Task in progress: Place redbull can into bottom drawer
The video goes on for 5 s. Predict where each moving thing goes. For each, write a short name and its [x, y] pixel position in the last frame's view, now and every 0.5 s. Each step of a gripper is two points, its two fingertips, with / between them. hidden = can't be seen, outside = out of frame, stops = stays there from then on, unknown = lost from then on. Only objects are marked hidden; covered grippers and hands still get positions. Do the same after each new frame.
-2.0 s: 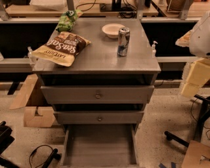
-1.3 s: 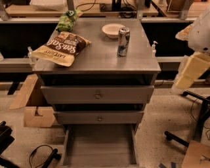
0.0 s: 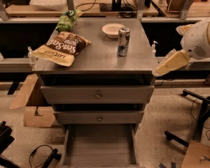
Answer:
robot gripper with yellow fingers: [154, 73]/[177, 29] [152, 68]/[178, 24] [147, 63]/[175, 24] [138, 59]/[169, 27] [131, 56]/[163, 30] [125, 51]/[157, 30] [118, 45]/[150, 28] [114, 42]/[143, 27] [111, 40]/[136, 28] [115, 36]/[128, 29] [115, 35]/[125, 29]

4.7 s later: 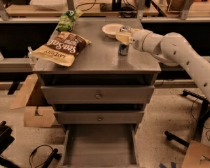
Red Bull can: [124, 41] [123, 42] [122, 41] [121, 41] [132, 49] [147, 60] [150, 69] [143, 81] [129, 108] [125, 116] [121, 125]
robot gripper with yellow fingers: [116, 35]/[126, 29] [115, 36]/[125, 30] [114, 35]/[124, 29] [112, 36]/[124, 28] [122, 44]/[135, 34] [138, 56]/[151, 44] [141, 65]/[154, 52] [134, 79]/[145, 66] [121, 108]/[127, 95] [117, 117]/[123, 105] [114, 125]/[119, 114]

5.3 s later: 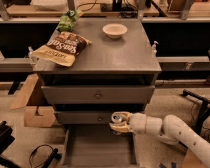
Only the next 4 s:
Red Bull can: [117, 124] [106, 124] [97, 127] [90, 131] [87, 135] [82, 140] [80, 143] stops
robot gripper with yellow fingers: [110, 125]/[115, 113] [99, 125]/[104, 115] [90, 129]/[94, 119] [84, 133]/[88, 124] [81, 137]/[85, 128] [77, 143]/[79, 134] [75, 146]/[77, 137] [75, 148]/[77, 139] [75, 148]/[77, 139]

